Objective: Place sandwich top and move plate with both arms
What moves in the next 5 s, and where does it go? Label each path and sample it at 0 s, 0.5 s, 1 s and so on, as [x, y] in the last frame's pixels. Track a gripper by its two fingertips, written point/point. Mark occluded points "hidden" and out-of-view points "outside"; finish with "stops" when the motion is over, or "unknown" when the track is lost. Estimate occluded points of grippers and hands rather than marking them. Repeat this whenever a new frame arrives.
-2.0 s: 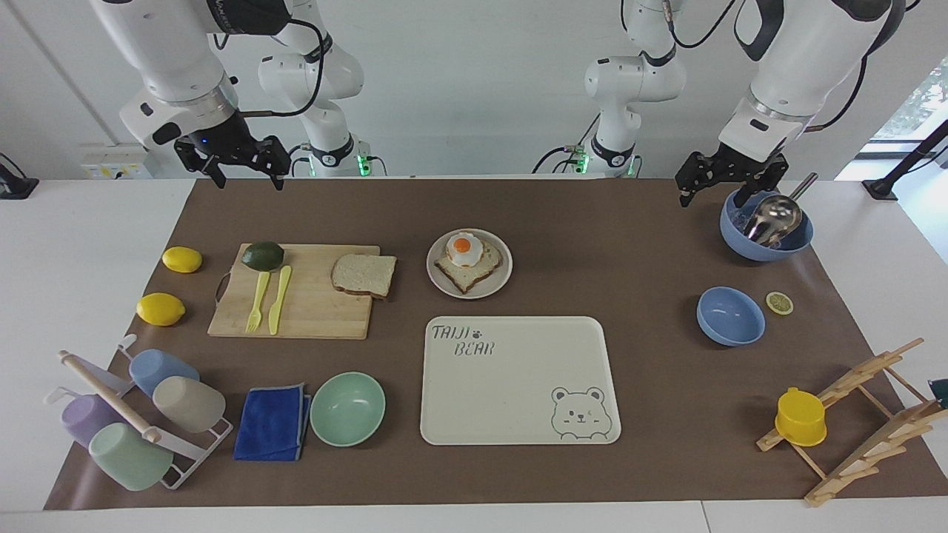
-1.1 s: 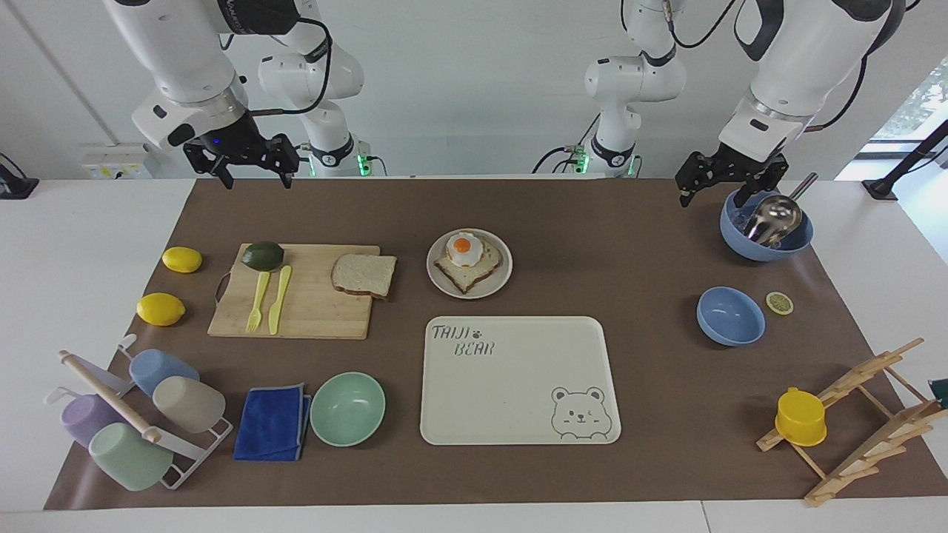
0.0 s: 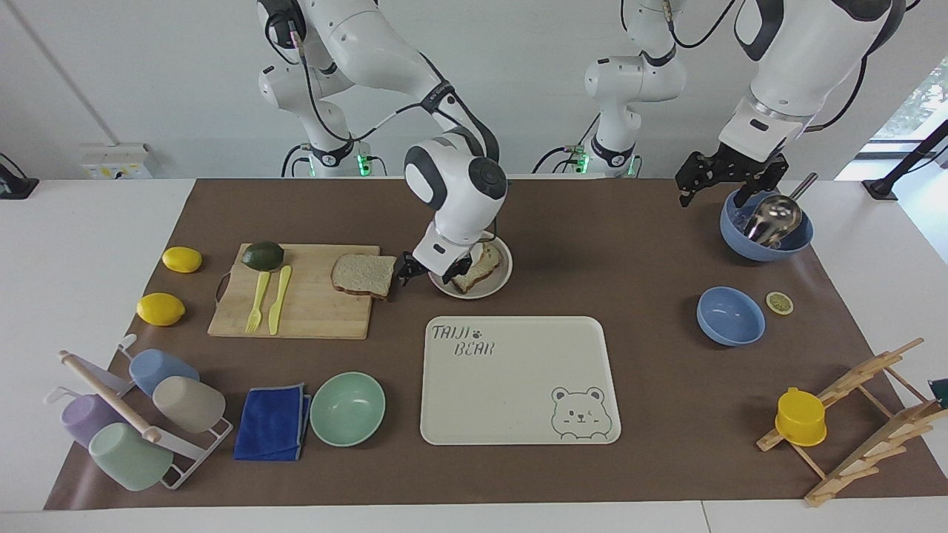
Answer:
plain bread slice: [363, 274] [363, 274] [363, 274] [363, 274] [363, 274] [363, 273] [409, 259] [455, 252] [466, 260] stops
robot's right gripper: [404, 284]/[442, 283] [381, 285]/[419, 288] [374, 278]/[410, 282] [368, 275]/[402, 278] [370, 274]/[397, 276] [382, 273]/[386, 273] [423, 250]/[426, 250] [468, 239]/[470, 239] [485, 249]/[493, 248] [444, 235]/[485, 235] [298, 197]/[349, 199]

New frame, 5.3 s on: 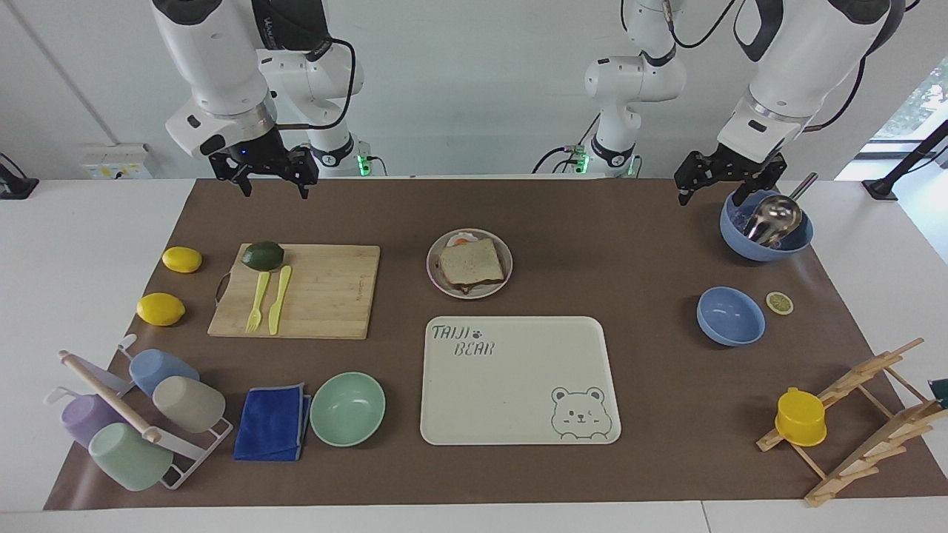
robot's left gripper: [686, 201]/[736, 201] [645, 205]/[694, 207] [546, 231]/[588, 234] [525, 258]/[563, 260] [508, 257]/[545, 261] [506, 258]/[537, 259] [500, 255]/[527, 256] [499, 255]/[523, 257] [498, 255]/[515, 257] [500, 259]/[505, 259] [510, 262]/[514, 262]
robot's right gripper: [251, 193]/[304, 195] [235, 183]/[289, 187] [214, 181]/[268, 181] [206, 176]/[261, 177] [202, 176]/[257, 175] [192, 178]/[247, 178] stops

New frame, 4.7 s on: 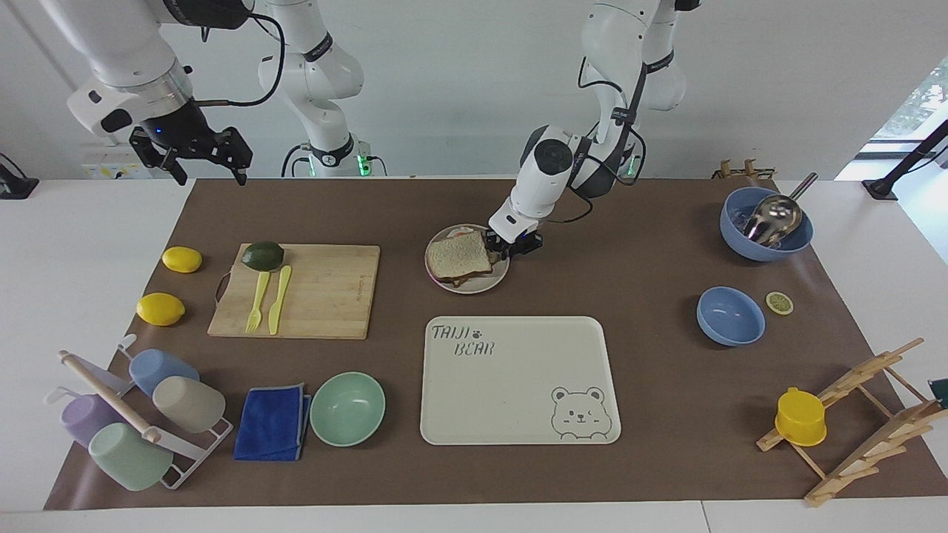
plain bread slice: [459, 256] [473, 266] [477, 271] [485, 286] [498, 321] [506, 354] [507, 360] stops
round plate with egg toast: [467, 259] [482, 268] [489, 273] [498, 287] [511, 320] [517, 352] [517, 359] stops
robot's left gripper: [501, 259]/[506, 259] [518, 264]/[522, 264] [533, 264]/[535, 264] [537, 269]/[539, 269] [558, 305]/[559, 305] [563, 337]/[565, 337] [562, 343]/[564, 342] [557, 344]/[571, 342] [573, 337]/[608, 333] [664, 275]/[709, 270] [690, 205]/[739, 199]

